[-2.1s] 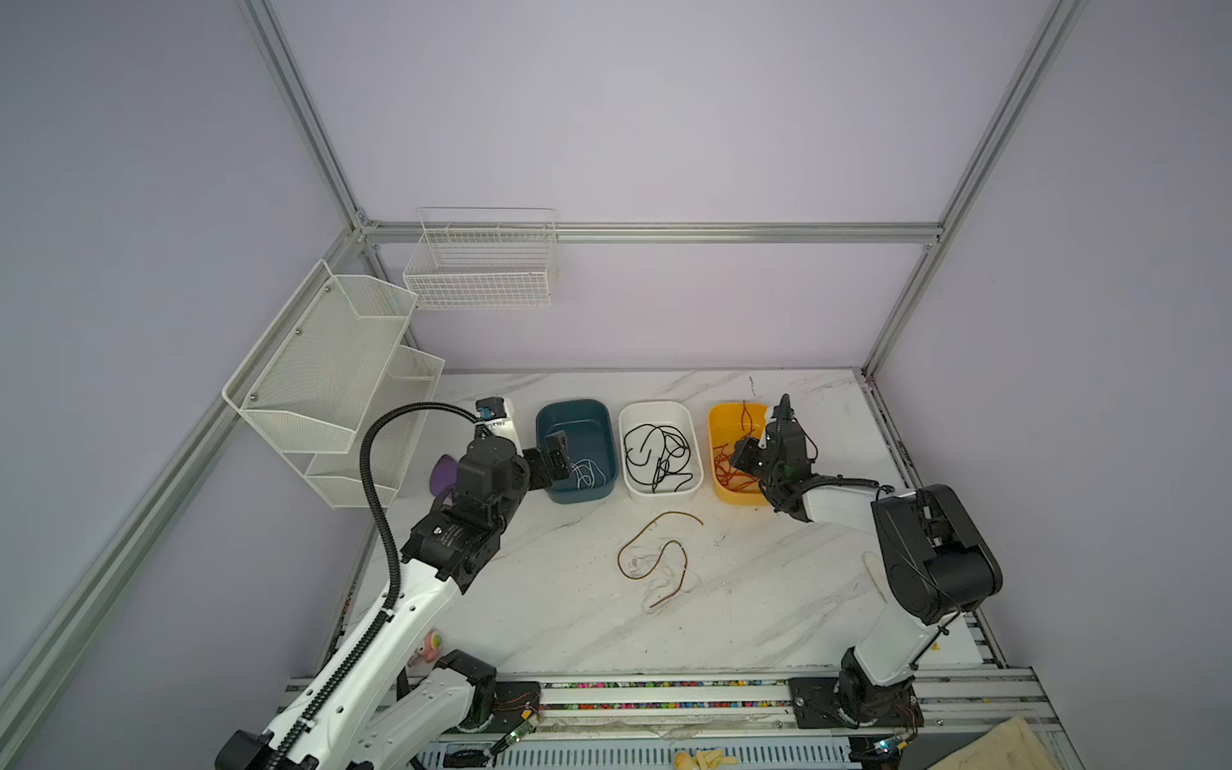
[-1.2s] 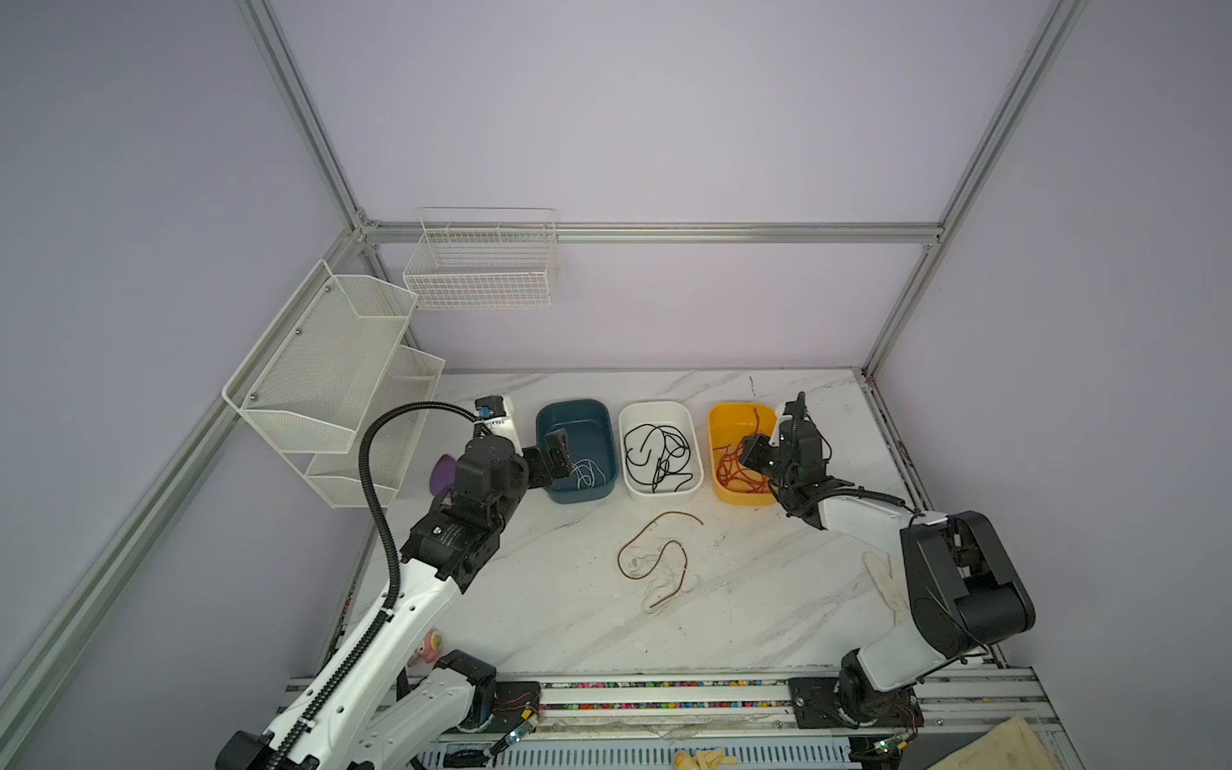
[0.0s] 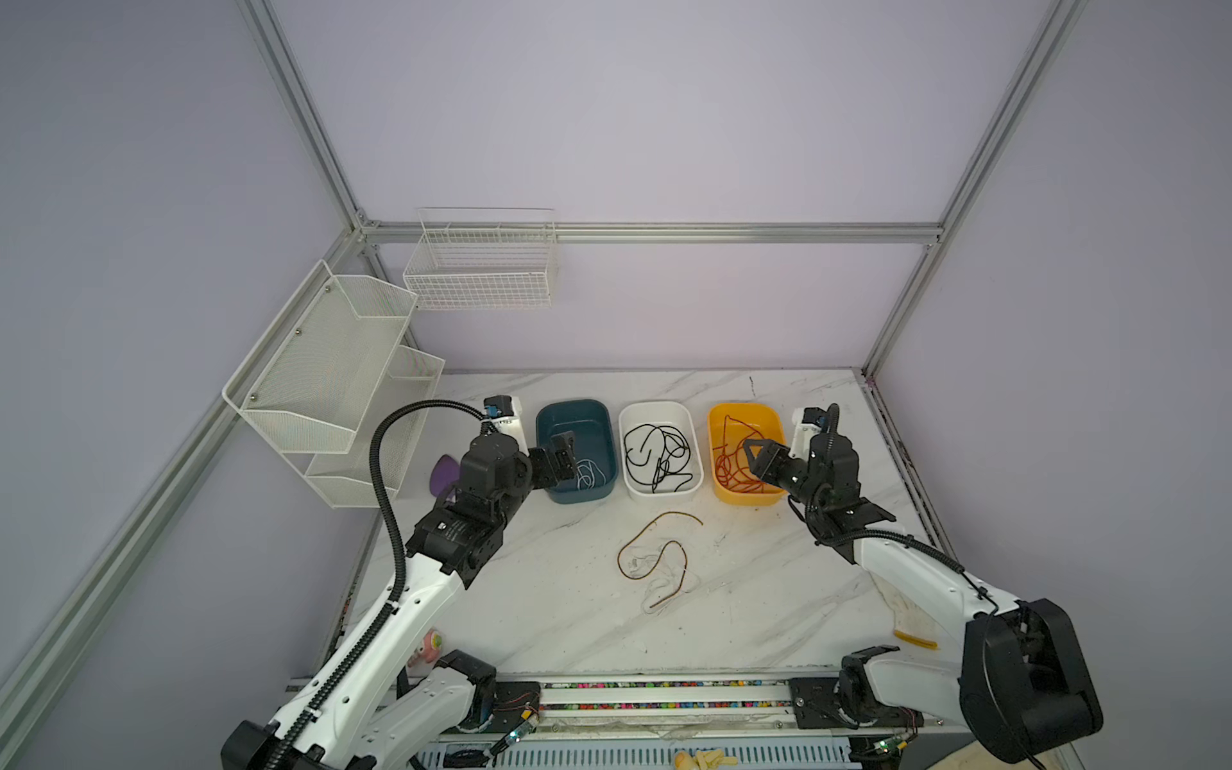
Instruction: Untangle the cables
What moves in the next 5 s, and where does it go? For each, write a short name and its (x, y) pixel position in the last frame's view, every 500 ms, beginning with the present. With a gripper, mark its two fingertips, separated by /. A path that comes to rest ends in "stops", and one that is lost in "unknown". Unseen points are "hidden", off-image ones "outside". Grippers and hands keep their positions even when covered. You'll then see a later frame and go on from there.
red cable: (656, 556) (656, 556) (656, 556) (656, 556) (656, 556) (656, 554) (654, 549) (651, 535) (647, 522) (653, 522) (669, 504)
robot's left gripper: (521, 443)/(572, 435) (547, 468)/(595, 467) (539, 489)/(588, 494) (538, 493)/(587, 499) (539, 494)/(588, 501) (540, 495)/(589, 502) (540, 495)/(589, 502) (541, 495)/(590, 503) (556, 517)/(604, 528) stops
robot's right gripper: (746, 442)/(762, 449) (736, 491)/(756, 494) (685, 536)/(702, 538) (655, 545)/(668, 549) (656, 548)/(670, 553) (654, 549)/(663, 551) (656, 544)/(661, 545) (657, 539)/(660, 540) (654, 505)/(654, 505) (659, 505)/(660, 505) (674, 484)/(675, 483)

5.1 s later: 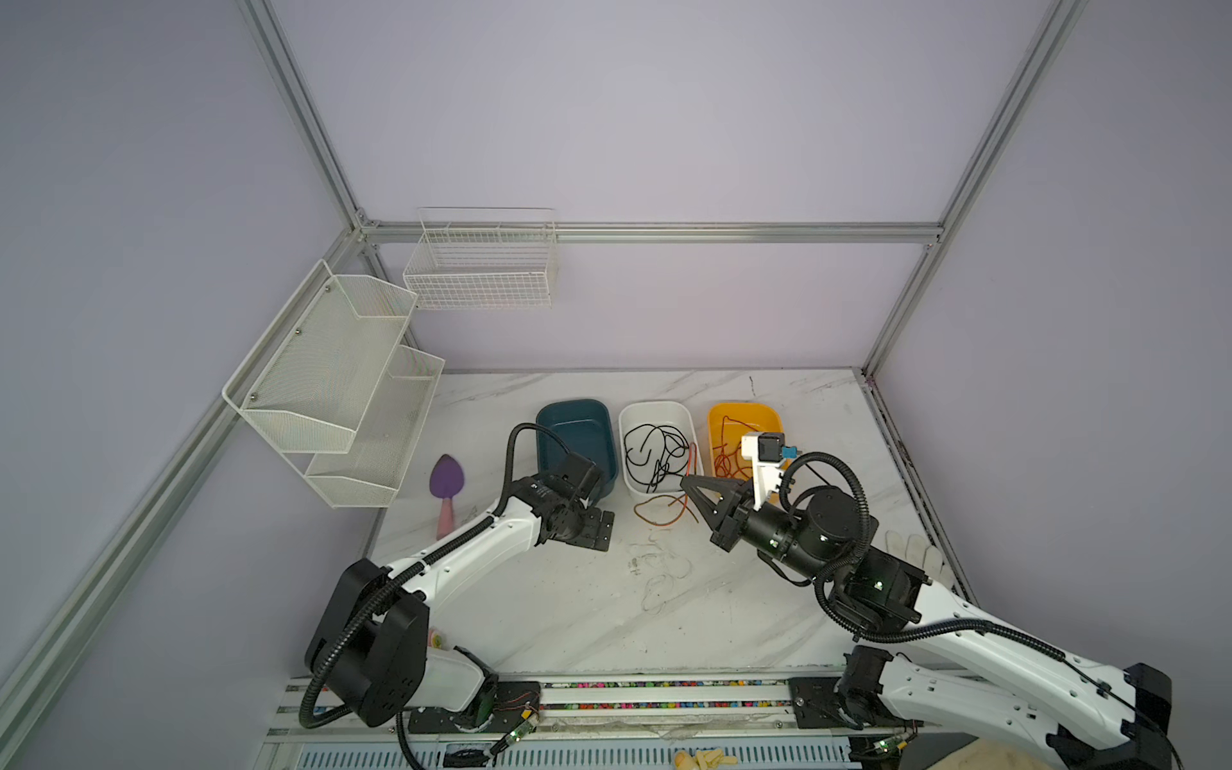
red cable: (672, 501) (687, 493) (716, 479) (733, 462) (749, 444) (749, 446) stops
robot's left gripper: (557, 525)/(605, 534) (554, 523)/(602, 532) (568, 514)/(617, 522) (574, 506)/(623, 518) (557, 520)/(605, 536) (551, 520)/(601, 535) (551, 519)/(600, 535) (551, 520)/(601, 535) (552, 520)/(602, 536) (569, 536)/(616, 545) (595, 555)/(638, 560)
robot's right gripper: (682, 482)/(682, 481) (696, 472)/(697, 472) (726, 441)/(727, 441) (755, 391)/(757, 391) (777, 381)/(778, 382) (777, 386)/(778, 387) (763, 410)/(764, 411) (754, 434)/(755, 434) (751, 435)/(756, 438) (750, 418)/(766, 427) (751, 419)/(769, 427)

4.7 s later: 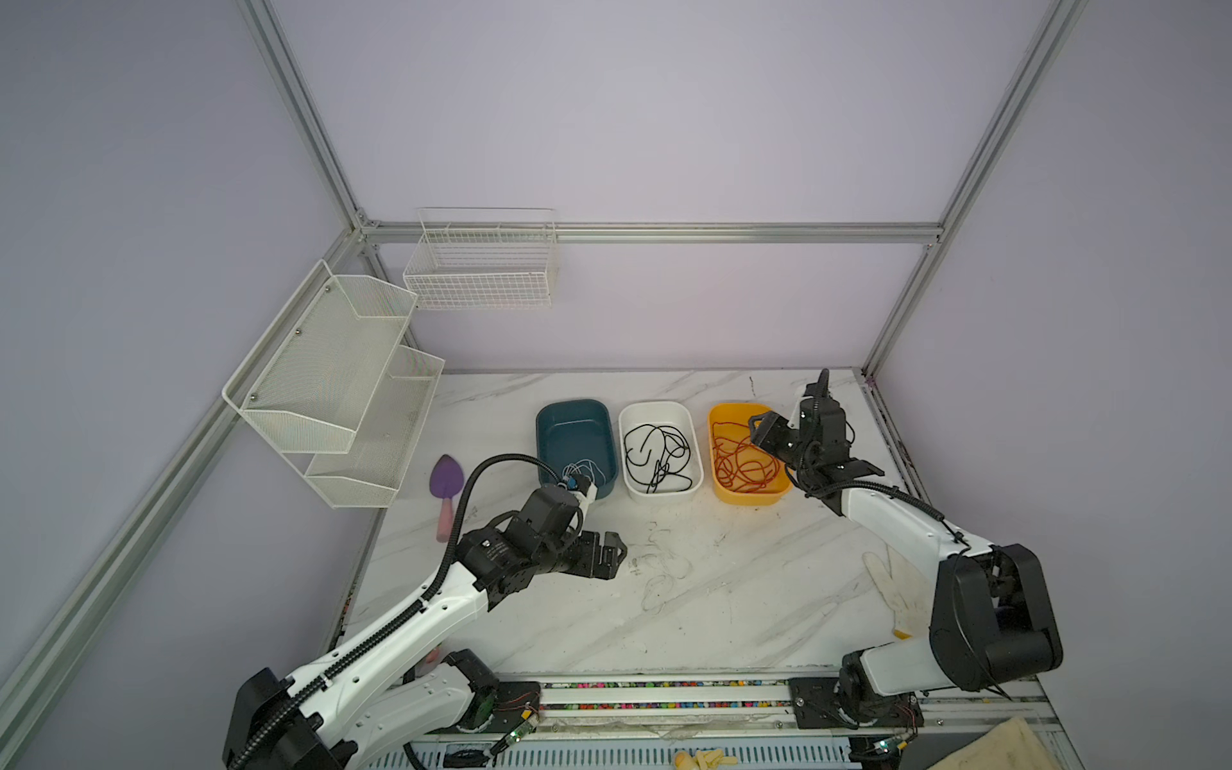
white cable: (662, 560) (662, 560) (662, 560) (662, 560) (659, 551) (631, 479) (572, 455) (578, 462) stops
robot's left gripper: (579, 544)/(625, 552) (602, 560)/(643, 564) (588, 543)/(631, 547) (548, 546)/(595, 548) (537, 548)/(586, 553) (535, 545)/(585, 550) (523, 532)/(572, 538) stops
robot's right gripper: (751, 419)/(768, 429) (731, 449)/(749, 455) (656, 536)/(674, 528) (654, 552)/(673, 545) (664, 549)/(665, 548) (651, 473)/(652, 472) (582, 447)/(583, 446) (588, 457)/(588, 457) (580, 447)/(597, 441) (618, 528)/(639, 515) (638, 564)/(660, 551)

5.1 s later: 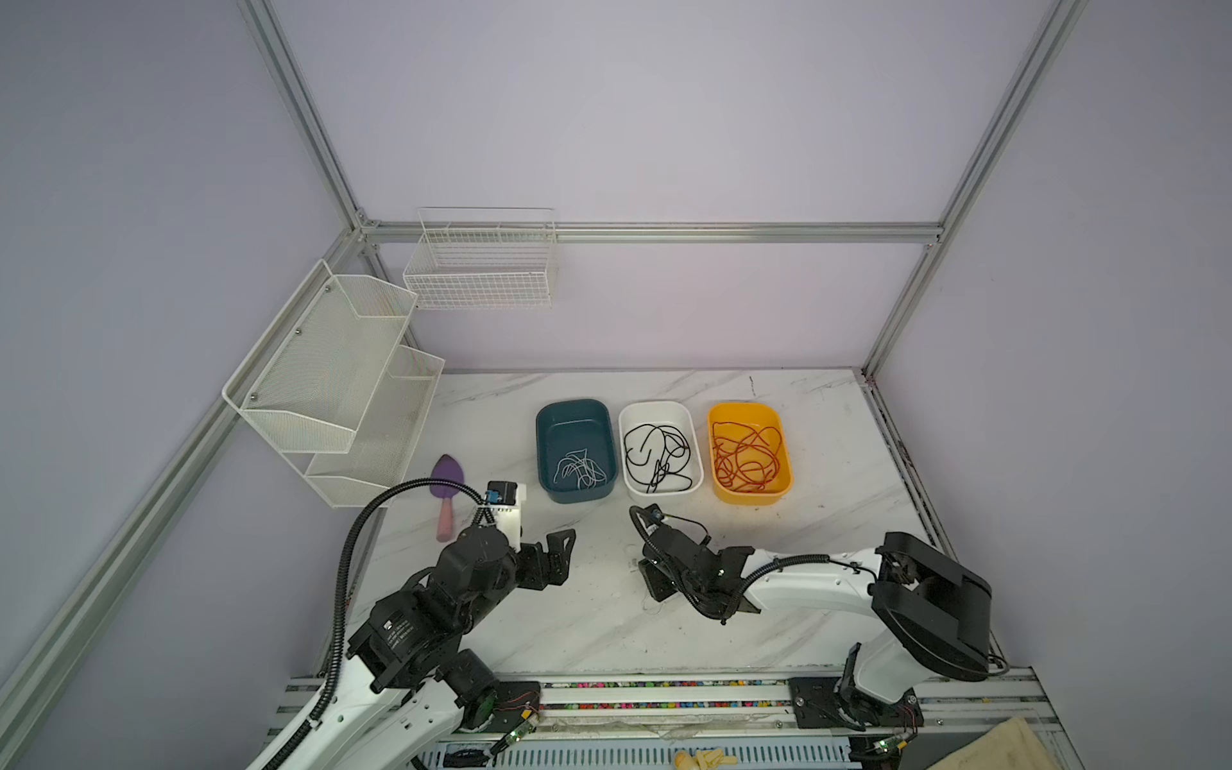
white cable: (654, 581) (654, 581) (649, 577) (586, 483) (575, 458) (574, 468) stops
robot's left gripper: (525, 529)/(575, 534) (525, 529)/(575, 534) (525, 529)/(575, 534) (524, 529)/(574, 534) (523, 528)/(573, 533) (521, 527)/(572, 529) (506, 501)/(561, 498) (458, 485)/(512, 470) (439, 493)/(489, 476) (456, 483)/(504, 474) (463, 469)/(511, 463)
robot's right gripper: (640, 567)/(662, 555) (637, 563)/(649, 556) (641, 549)/(642, 548) (583, 447)/(584, 446) (569, 407)/(570, 407) (577, 438)/(594, 431) (645, 423)/(692, 407) (789, 438)/(842, 450) stops

